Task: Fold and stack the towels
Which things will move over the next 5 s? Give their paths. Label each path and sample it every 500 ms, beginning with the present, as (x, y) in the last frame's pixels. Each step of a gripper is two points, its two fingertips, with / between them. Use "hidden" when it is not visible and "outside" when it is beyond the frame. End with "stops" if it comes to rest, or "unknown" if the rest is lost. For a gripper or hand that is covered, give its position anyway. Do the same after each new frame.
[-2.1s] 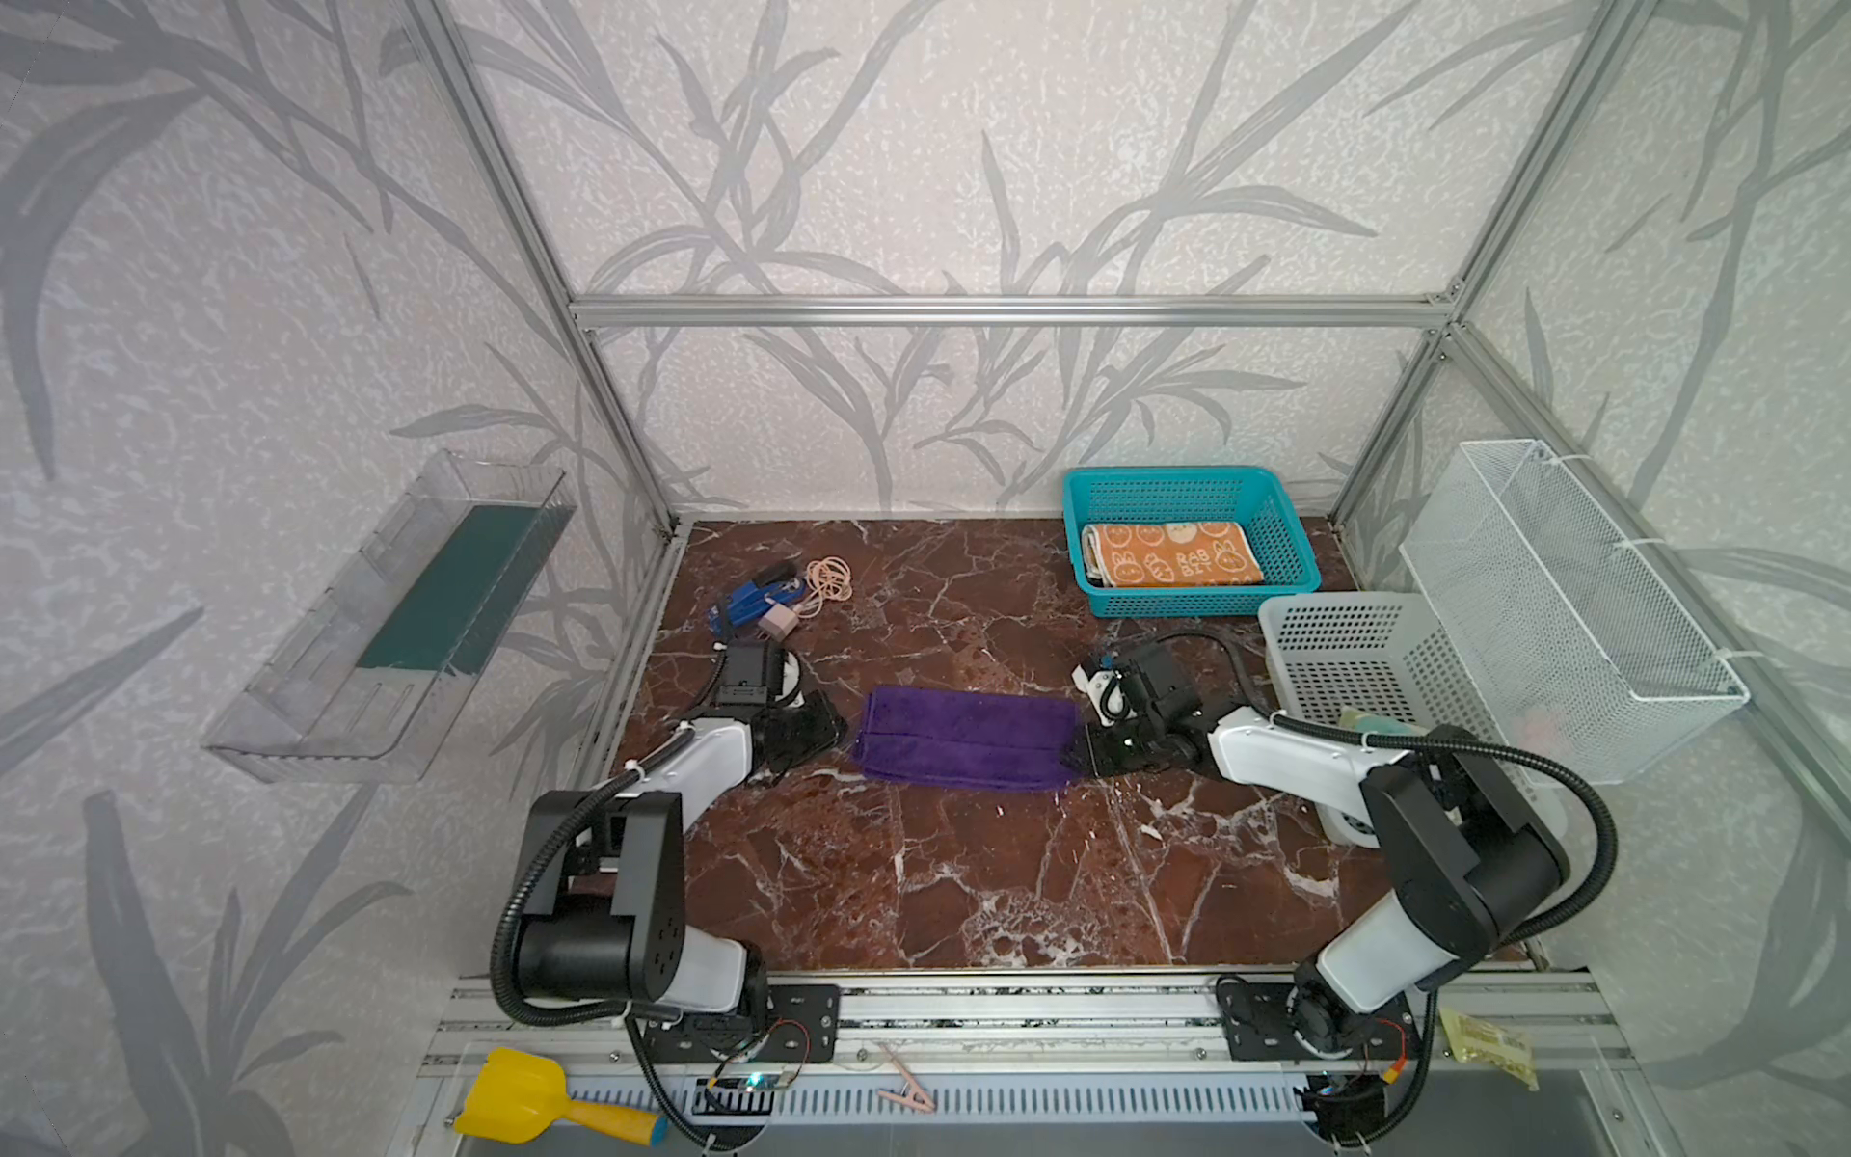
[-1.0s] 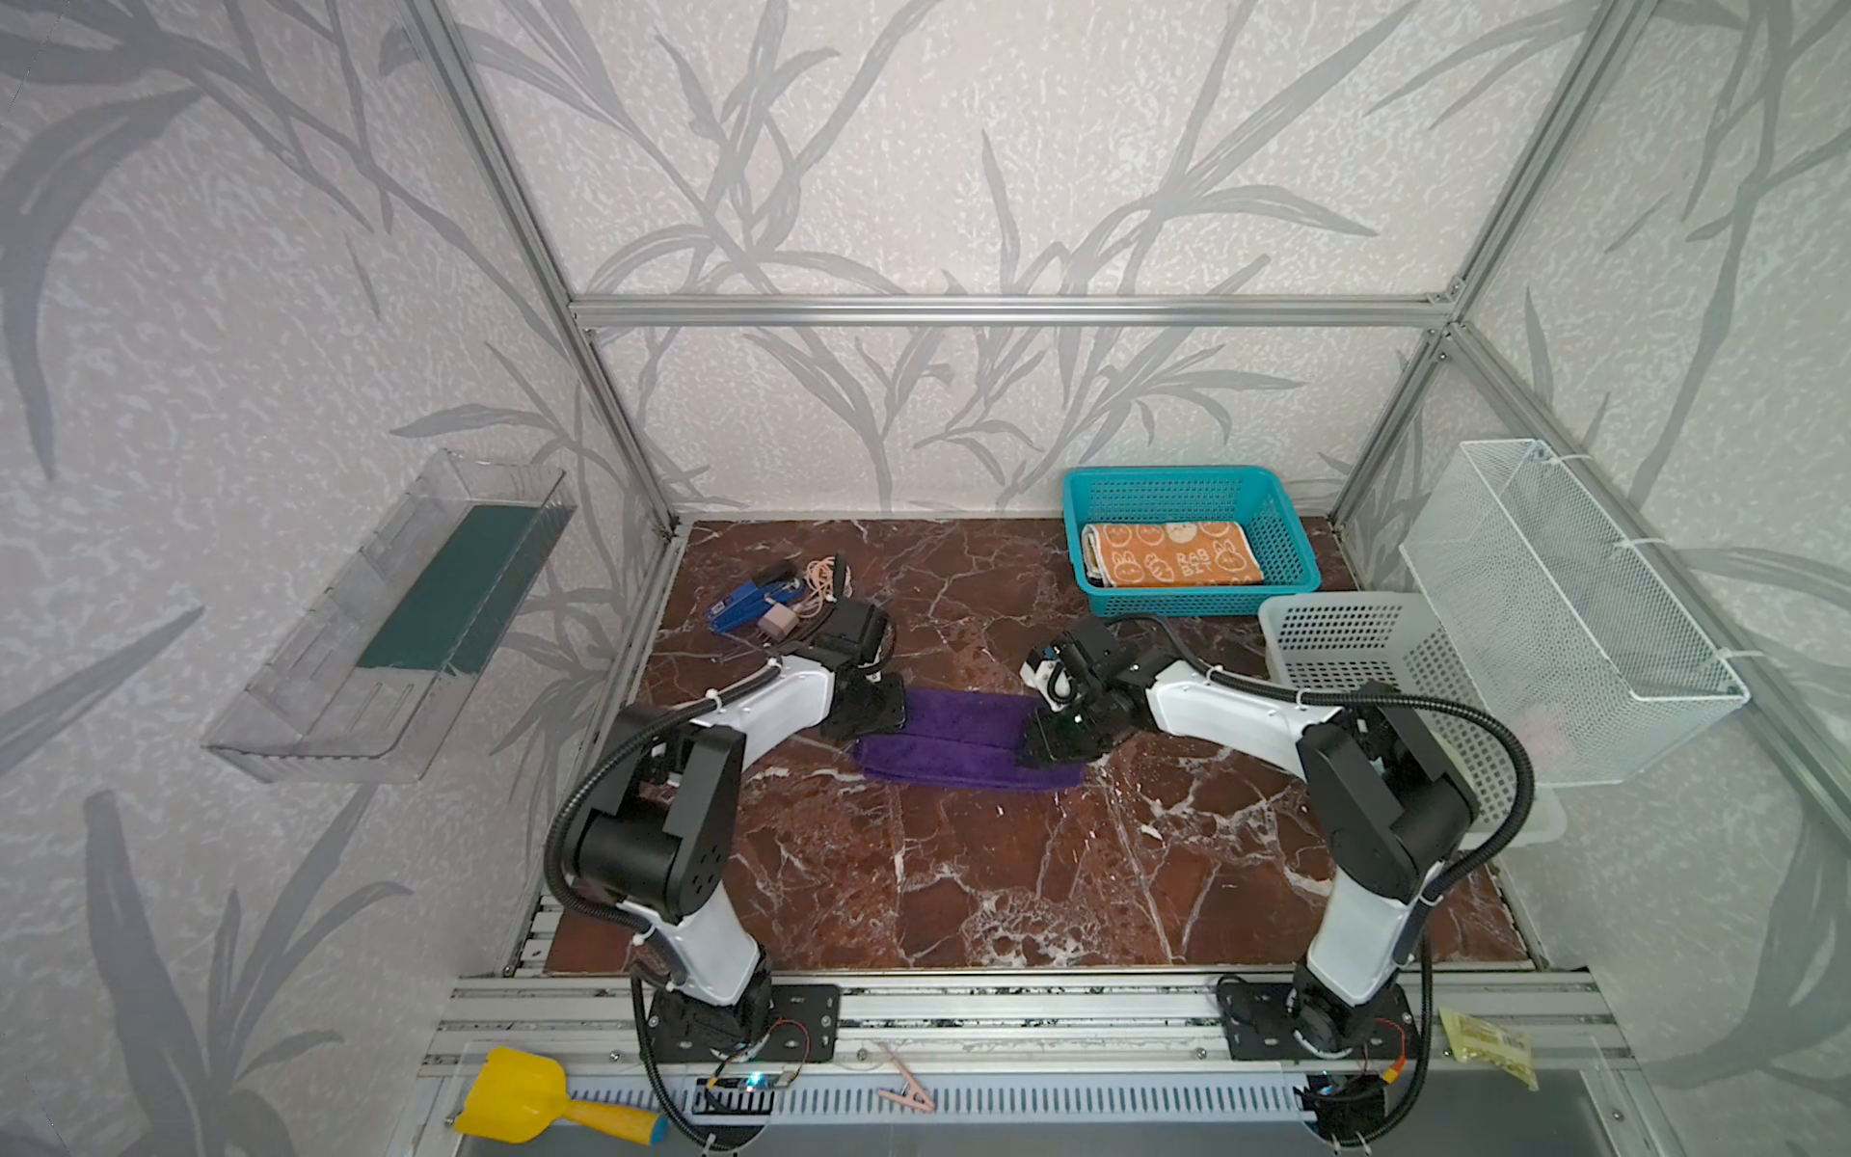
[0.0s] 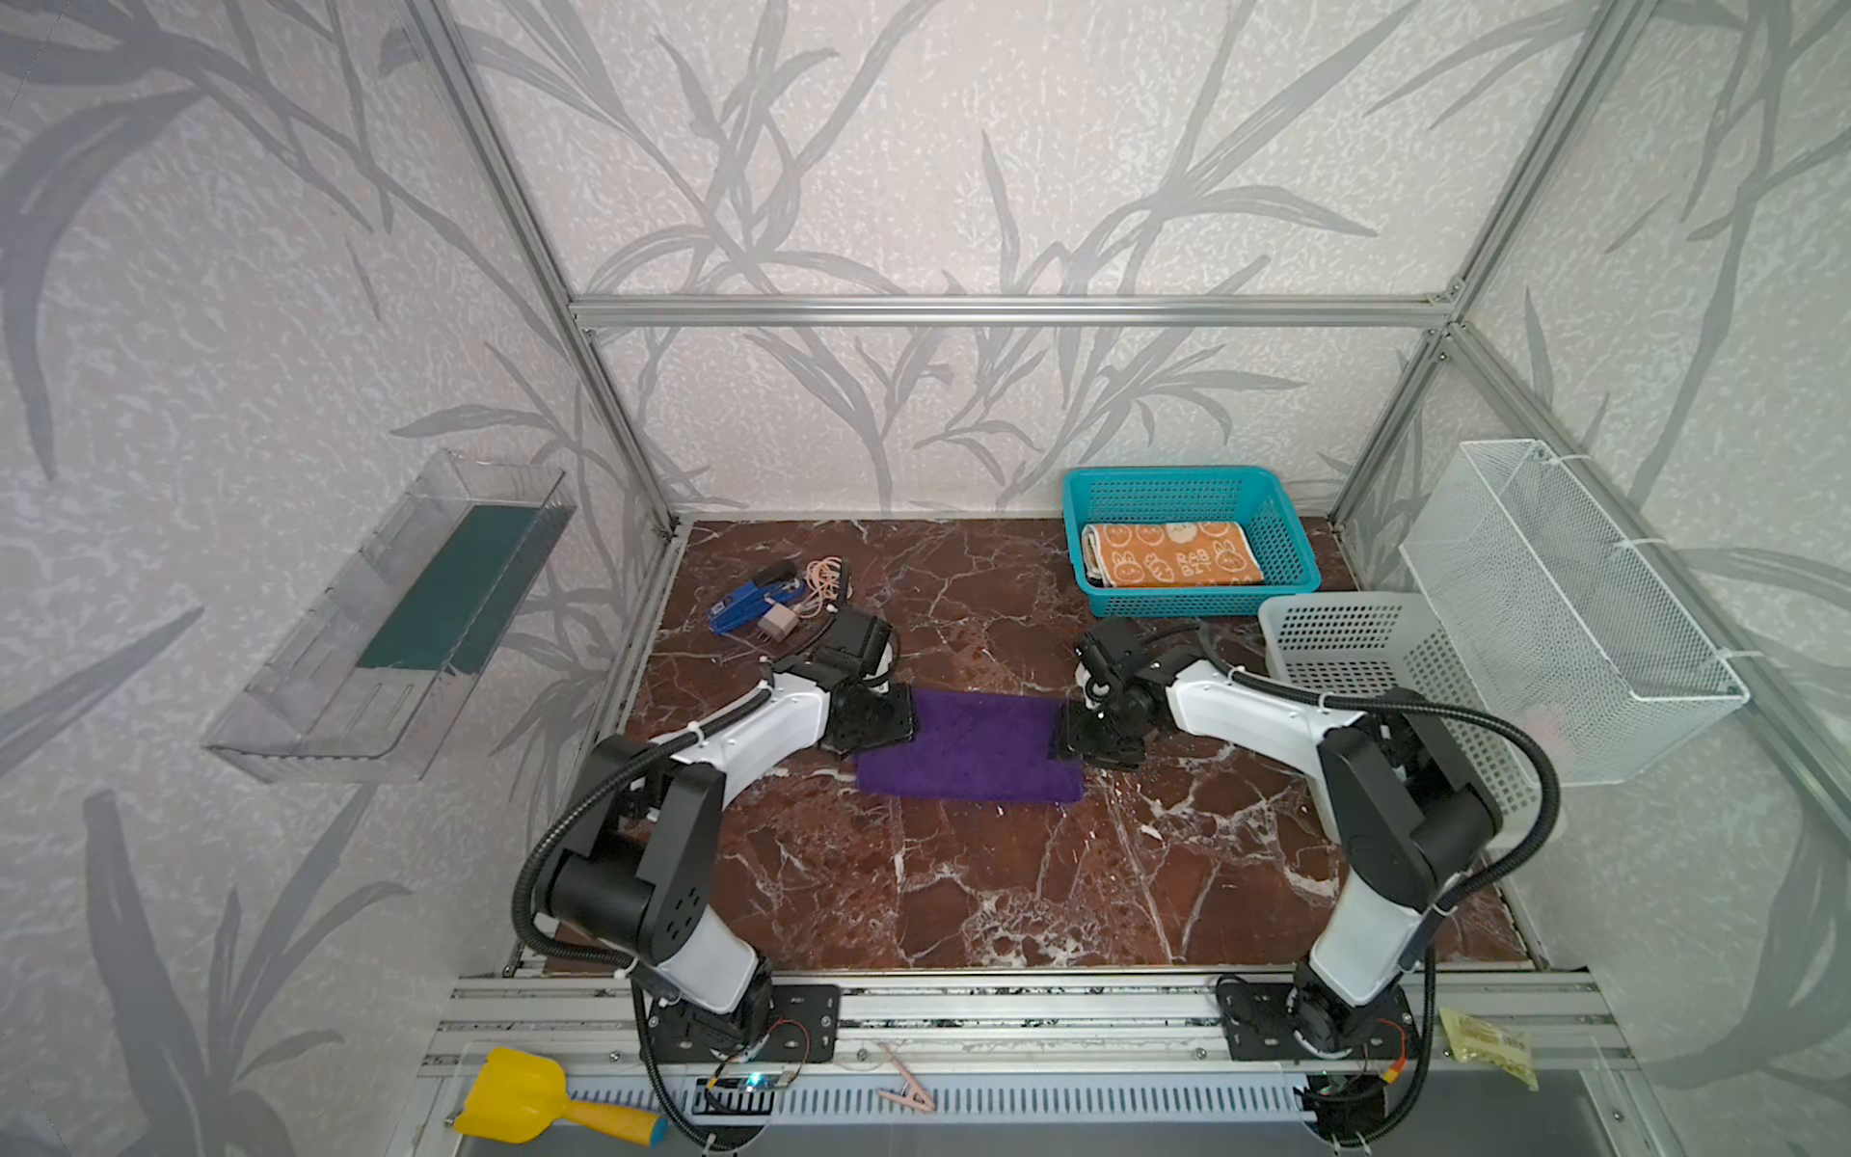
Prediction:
purple towel: (969, 743) (967, 731) (982, 702) (1060, 611) (1129, 538) (1163, 541) (1183, 544) stops
robot's left gripper: (896, 732)/(921, 726) (902, 756)/(925, 749) (916, 689)/(939, 681) (944, 611)/(966, 604) (947, 627)/(968, 619) (950, 627)/(971, 619) (951, 626)/(971, 619) (1016, 609)/(1038, 609) (1097, 658)/(1120, 666) (1108, 711)/(1131, 723) (1103, 703)/(1127, 717)
robot's right gripper: (1048, 754)/(1085, 762) (1015, 741)/(1034, 746) (1022, 652)/(1025, 652) (1098, 502)/(1101, 502) (1186, 514)/(1188, 514) (1221, 514)/(1223, 514) (1229, 519)/(1271, 521) (1211, 529)/(1252, 529) (1255, 601)/(1304, 601) (1360, 729)/(1415, 746) (1365, 733)/(1419, 753)

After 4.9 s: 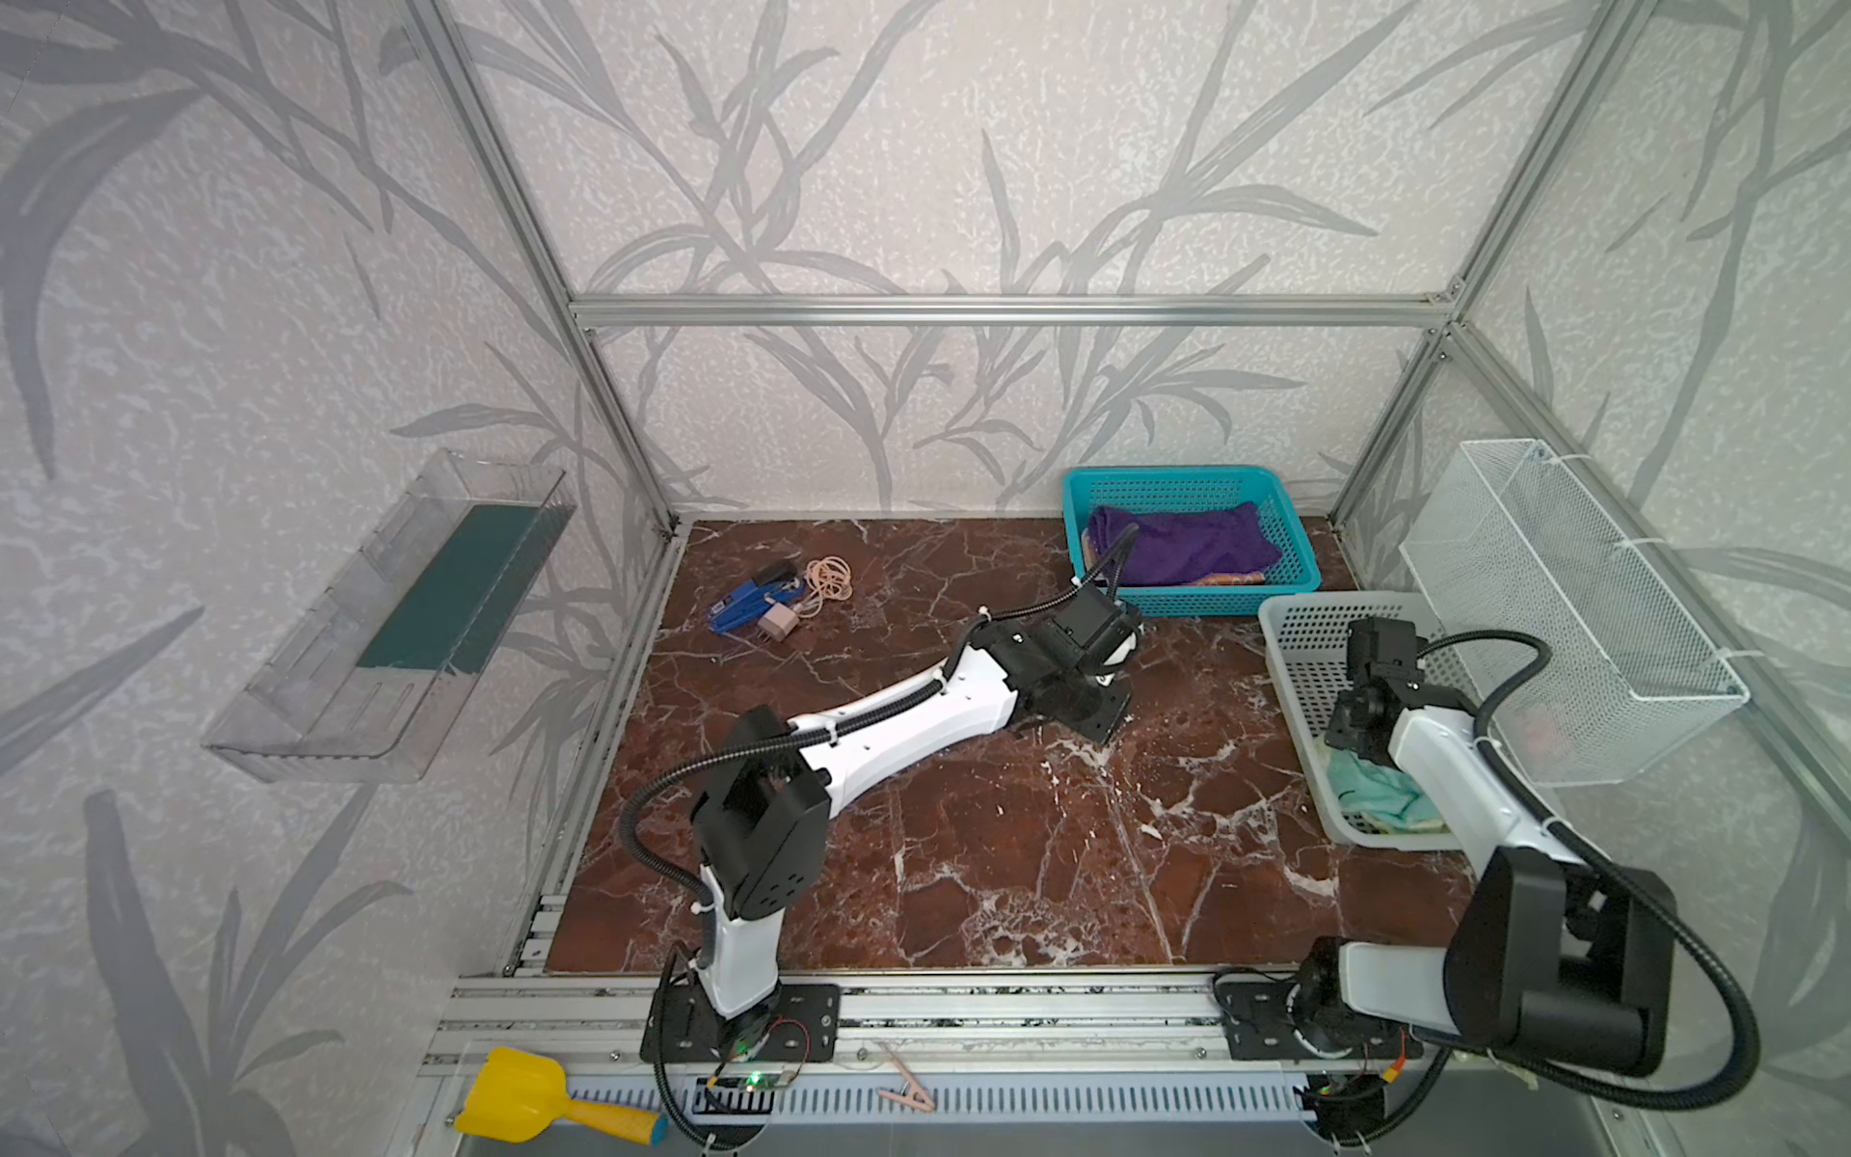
yellow and teal towel: (1391, 772) (1391, 772) (1375, 750) (1304, 686) (1064, 778) (1030, 790) (1030, 790) (1003, 801) (972, 814) stops
robot's left gripper: (1100, 705)/(1124, 719) (1108, 699)/(1131, 713) (1070, 698)/(1094, 710) (1022, 663)/(1047, 671) (894, 650)/(926, 650) (991, 688)/(1020, 695) (1027, 728)/(1051, 739) (938, 805)/(964, 815) (900, 766)/(933, 773) (1007, 658)/(1040, 667) (1034, 654)/(1069, 664)
robot's right gripper: (1368, 732)/(1423, 751) (1362, 735)/(1376, 740) (1375, 682)/(1375, 683) (1251, 592)/(1252, 592) (985, 683)/(1017, 664) (1155, 718)/(1193, 721) (1200, 776)/(1241, 785) (1167, 777)/(1204, 784) (1106, 755)/(1141, 756) (1140, 747)/(1176, 752) (1146, 759)/(1177, 764)

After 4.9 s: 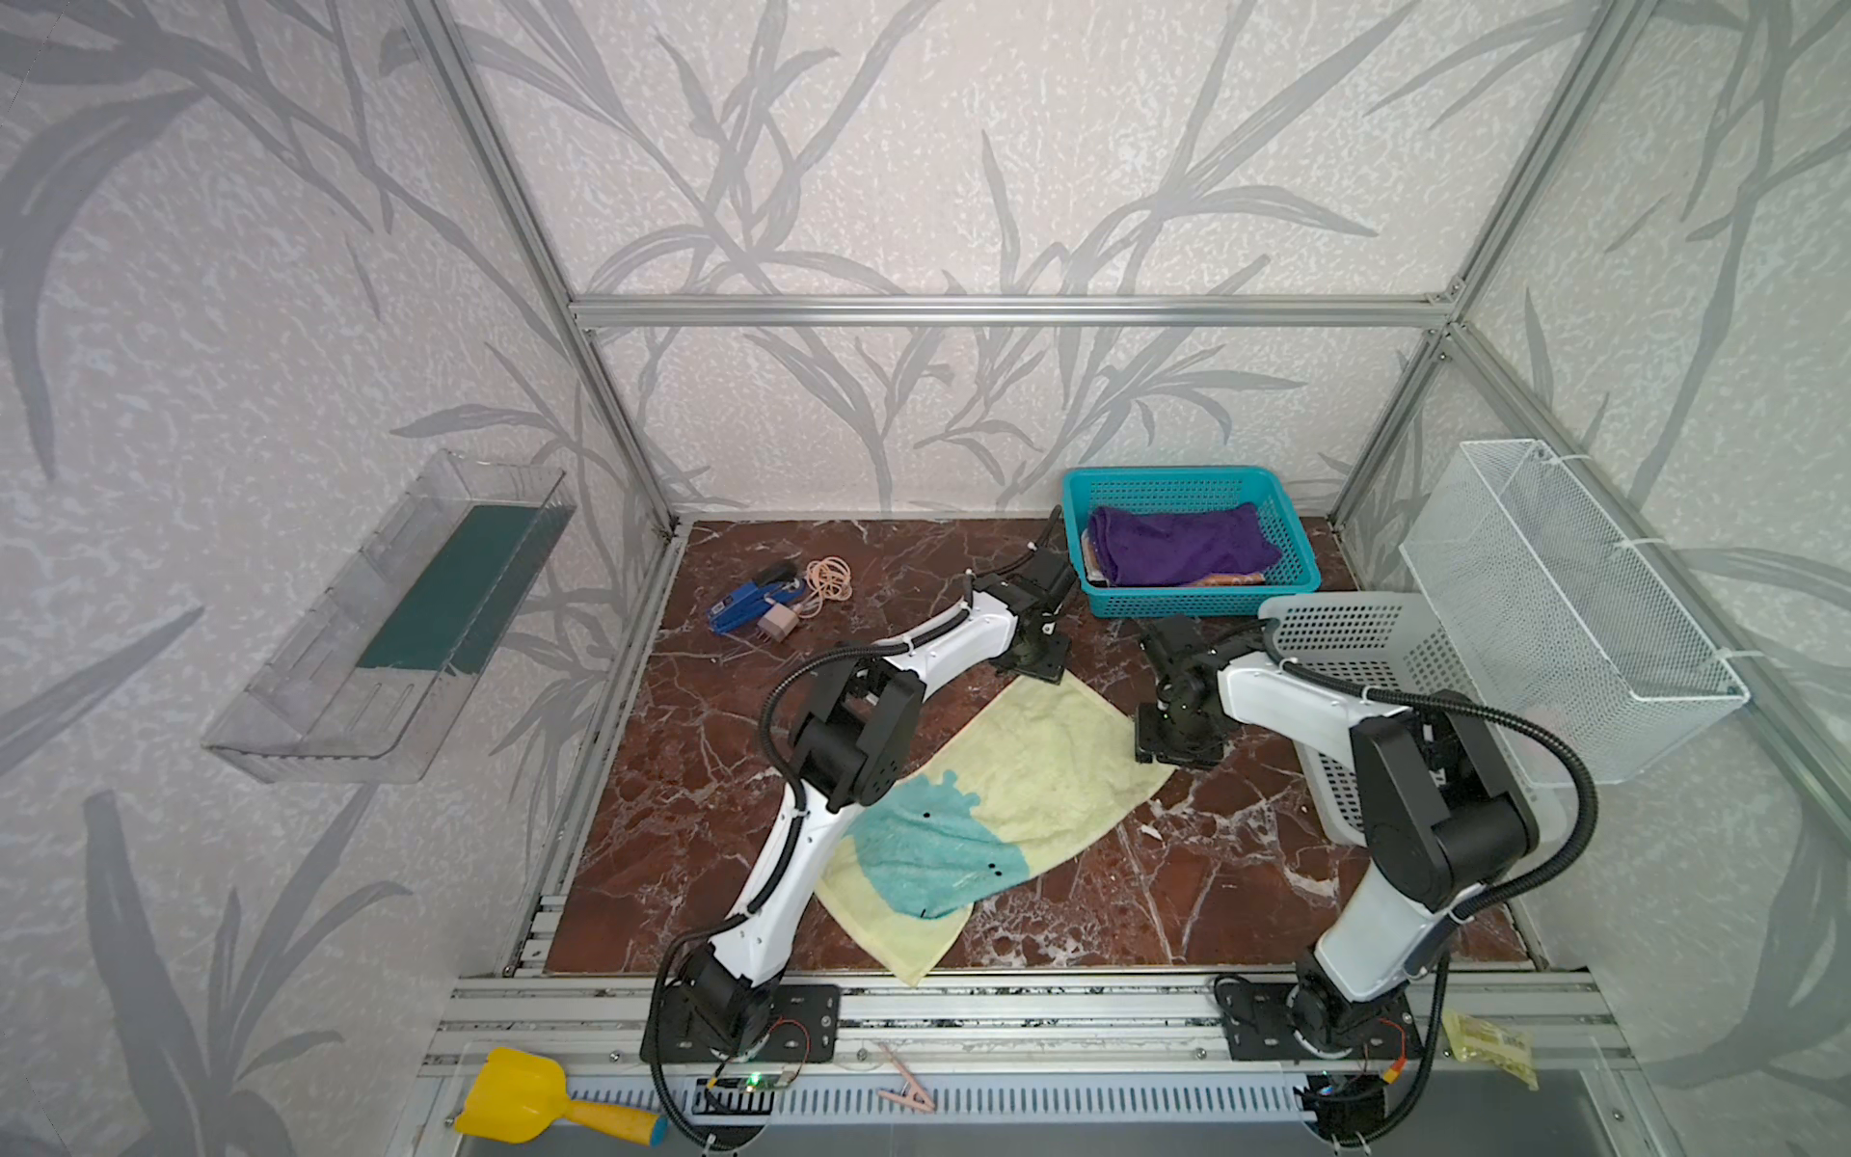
yellow and teal towel: (980, 813) (978, 813) (983, 755) (1050, 616) (1028, 655) (992, 690) (977, 697) (982, 687) (983, 709) stops
robot's left gripper: (1027, 661)/(1063, 671) (1047, 668)/(1047, 668) (1019, 569)/(1019, 569) (968, 482)/(968, 482) (954, 507)/(954, 508) (881, 514)/(881, 514) (882, 535)/(882, 535) (890, 531)/(890, 531) (888, 623)/(888, 623) (884, 623)/(884, 623) (888, 716)/(888, 716)
robot's right gripper: (1142, 758)/(1178, 763) (1158, 756)/(1159, 756) (1126, 646)/(1126, 646) (1144, 506)/(1145, 506) (1134, 525)/(1135, 525) (1068, 512)/(1069, 512) (1023, 539)/(1024, 539) (1032, 515)/(1032, 515) (1050, 619)/(1050, 619) (1049, 634)/(1050, 634) (1054, 704)/(1054, 704)

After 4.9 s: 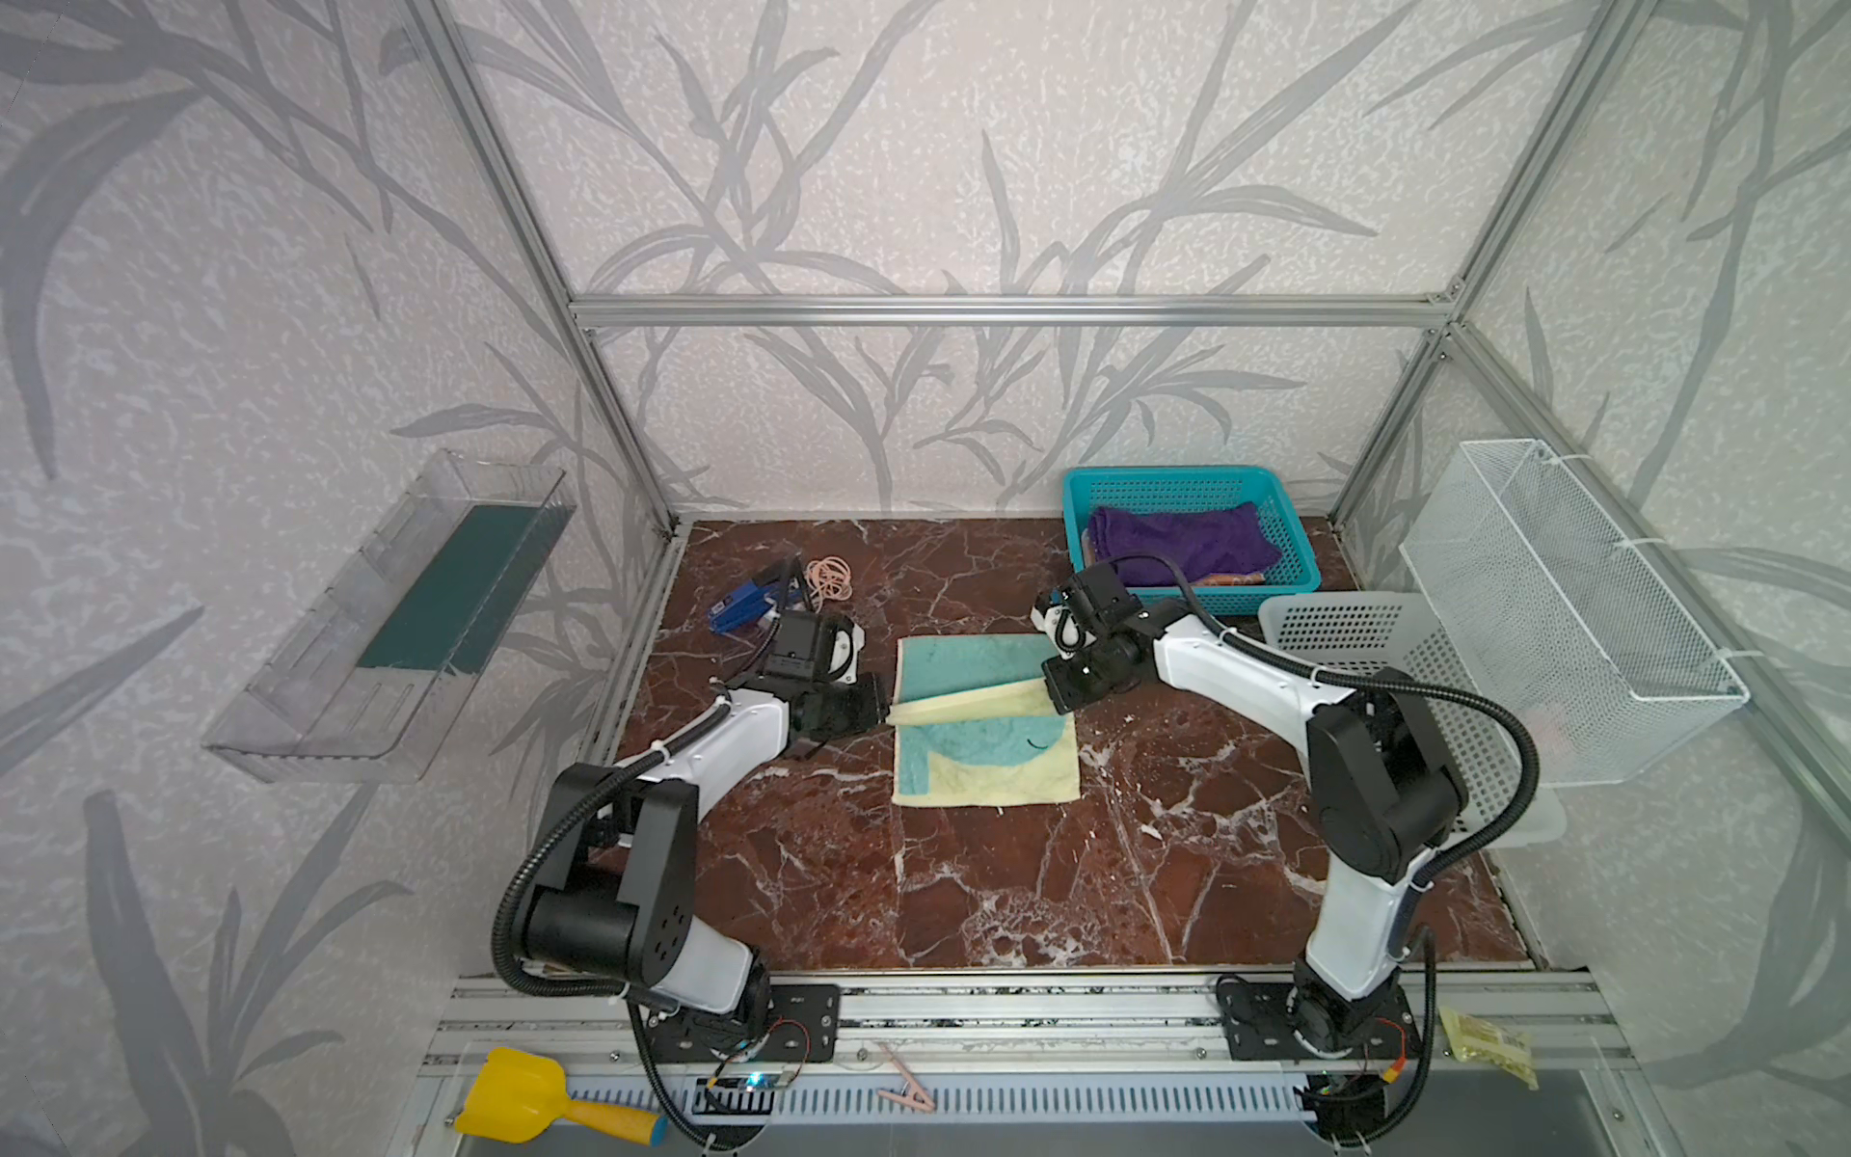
robot's left gripper: (887, 708)/(887, 708) (889, 705)/(889, 704) (891, 749)/(891, 749) (889, 735)/(889, 735) (890, 773)/(890, 773) (870, 759)/(892, 755) (909, 730)/(932, 728) (875, 664)/(905, 652) (905, 664)/(925, 653) (910, 653)/(910, 653) (909, 640)/(909, 640)
robot's right gripper: (1053, 691)/(1053, 690) (1055, 688)/(1055, 687) (1057, 739)/(1057, 738) (1057, 737)/(1058, 737) (1061, 758)/(1061, 758) (1067, 755)/(1092, 746) (1042, 739)/(1064, 734) (1045, 664)/(1073, 661) (1041, 661)/(1068, 657) (1041, 659)/(1068, 655) (1050, 657)/(1050, 657)

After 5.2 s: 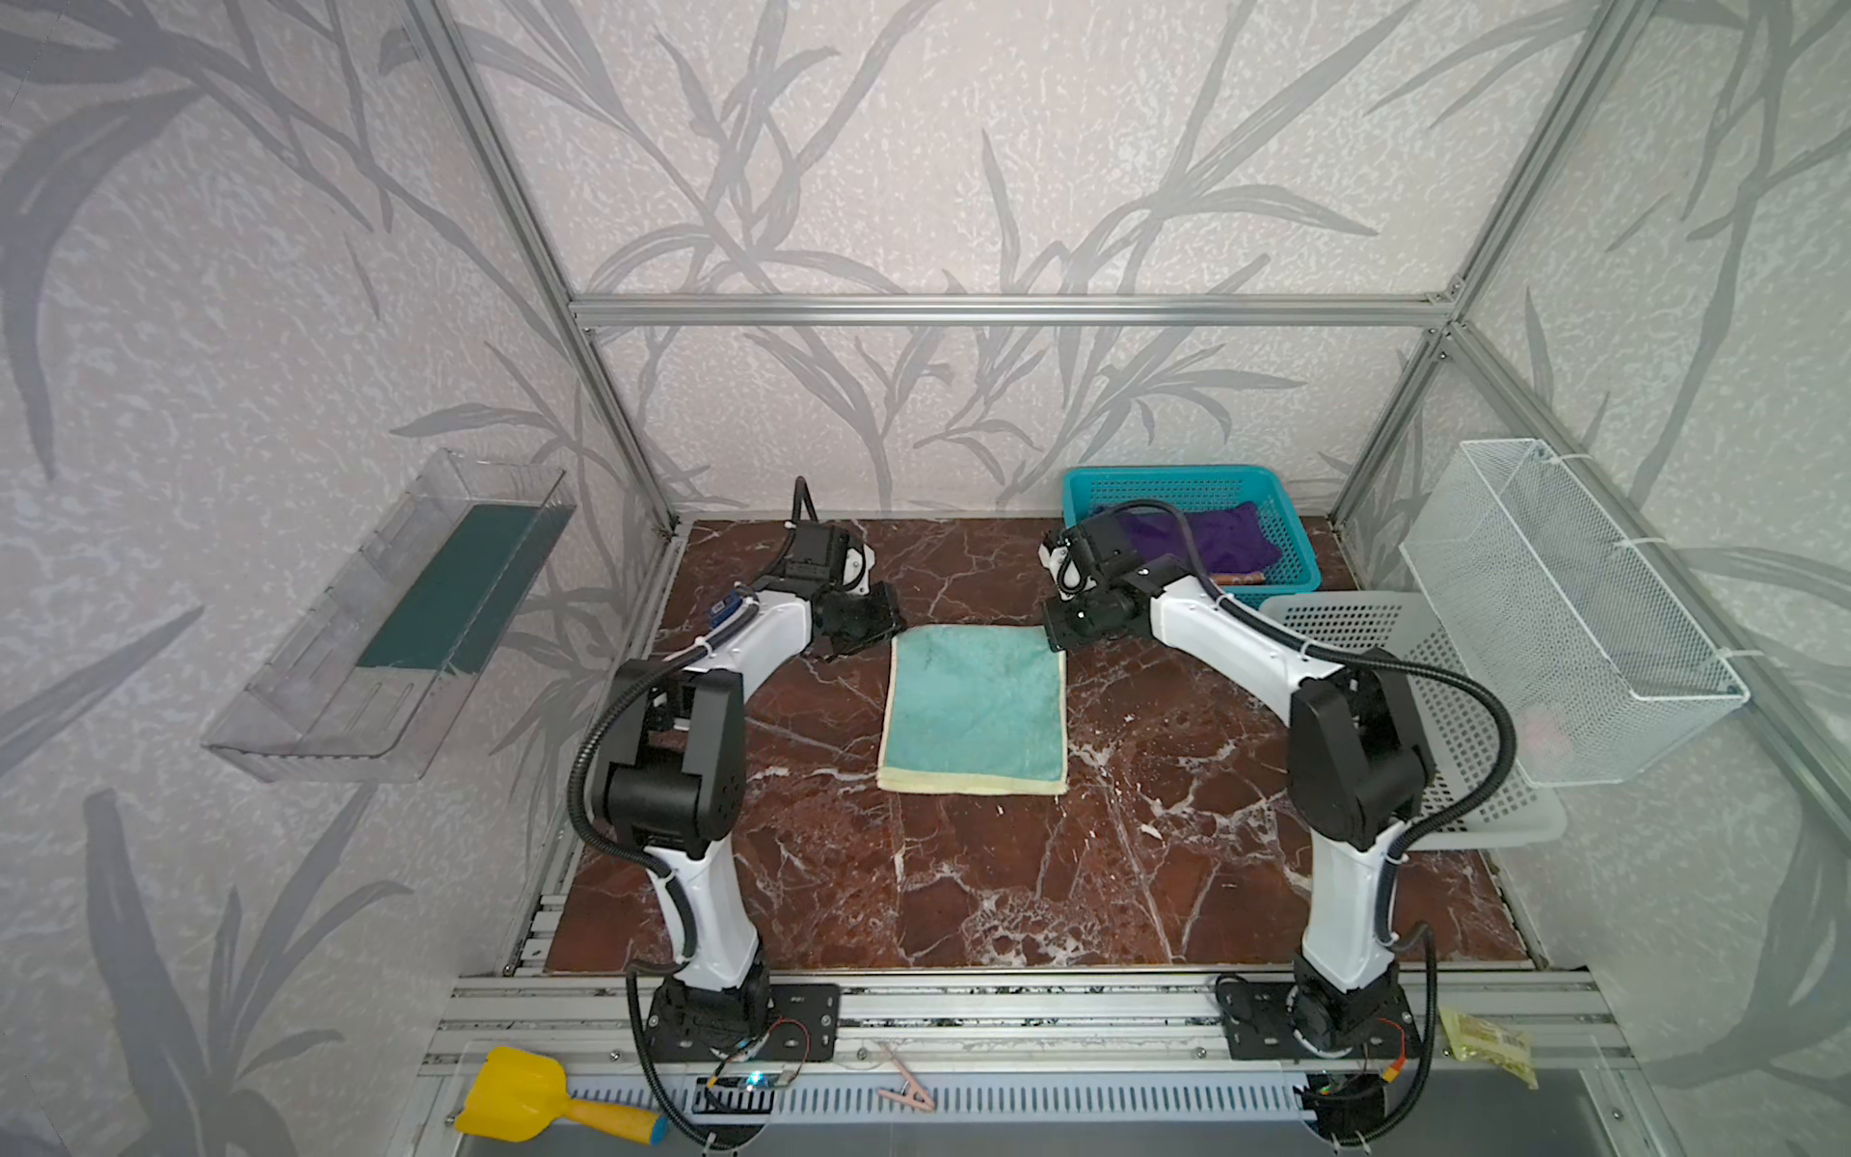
yellow and teal towel: (975, 709) (978, 726) (978, 729) (983, 729) (983, 729) (977, 735) (970, 738) (987, 649) (1055, 536) (1139, 528) (1163, 541)
robot's left gripper: (906, 624)/(906, 624) (896, 681)/(897, 681) (888, 701)/(889, 700) (853, 723)/(870, 717) (934, 719)/(947, 717) (925, 757)/(937, 755) (922, 767)/(935, 764) (923, 680)/(947, 675) (929, 681)/(952, 675) stops
robot's right gripper: (1051, 626)/(1051, 626) (1060, 686)/(1060, 686) (1060, 695)/(1060, 695) (1071, 720)/(1099, 710) (1048, 727)/(1085, 732) (1026, 753)/(1065, 761) (1041, 754)/(1042, 754) (1034, 622)/(1035, 621) (1104, 514)/(1105, 514) (1214, 509)/(1215, 509) (1233, 543)/(1268, 538)

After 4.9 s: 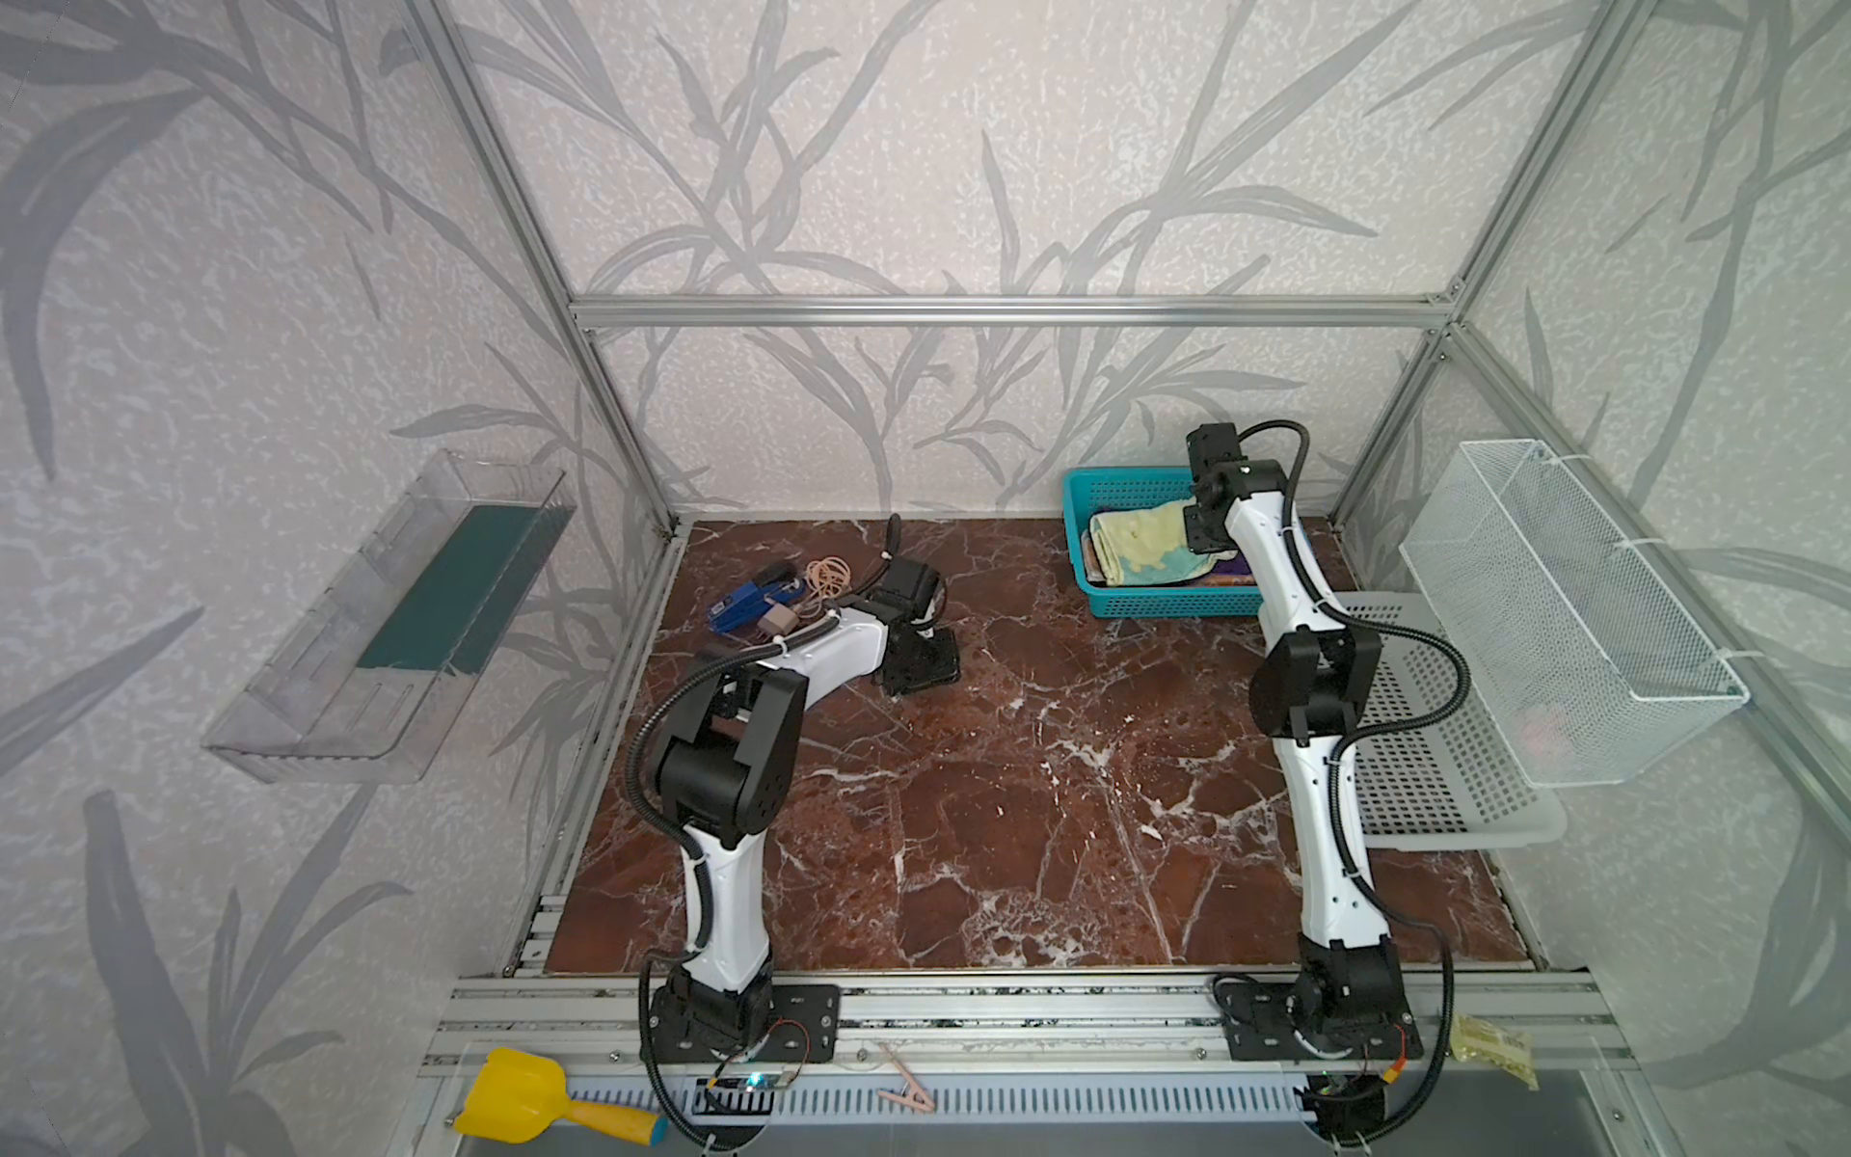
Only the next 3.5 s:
robot's left gripper: (940, 679)/(963, 673) (936, 678)/(959, 673) (863, 592)/(898, 591) (750, 605)/(823, 602) (712, 671)/(787, 659) (691, 684)/(763, 666) (713, 679)/(784, 664) (713, 681)/(783, 665)
robot's right gripper: (1229, 536)/(1234, 536) (1232, 549)/(1271, 543) (1224, 541)/(1274, 532) (1229, 621)/(1311, 614) (1207, 689)/(1280, 685) (1202, 694)/(1272, 690) (1203, 673)/(1274, 670) (1204, 677)/(1275, 674)

